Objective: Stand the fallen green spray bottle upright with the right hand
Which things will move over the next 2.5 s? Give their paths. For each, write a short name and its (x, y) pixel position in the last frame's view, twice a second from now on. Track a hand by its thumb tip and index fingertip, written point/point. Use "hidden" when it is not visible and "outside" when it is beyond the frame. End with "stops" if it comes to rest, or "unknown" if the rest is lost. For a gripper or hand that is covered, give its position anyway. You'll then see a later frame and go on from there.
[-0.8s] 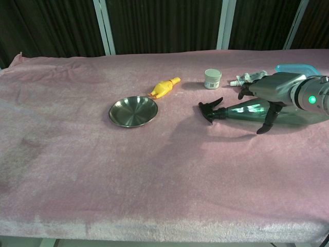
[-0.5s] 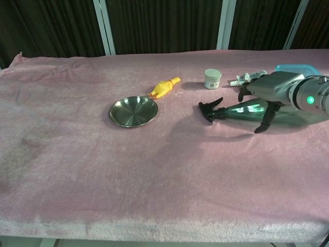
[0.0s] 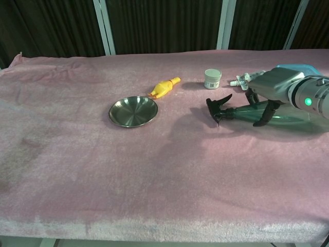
green spray bottle: (279, 113) (263, 93) (252, 78) (259, 81) (266, 82) (274, 81)
right robot hand: (254, 125)/(254, 107) (241, 91)/(245, 70) (234, 64)/(240, 41) (248, 67)/(251, 40) (260, 69)/(257, 50) (270, 74)/(270, 34)

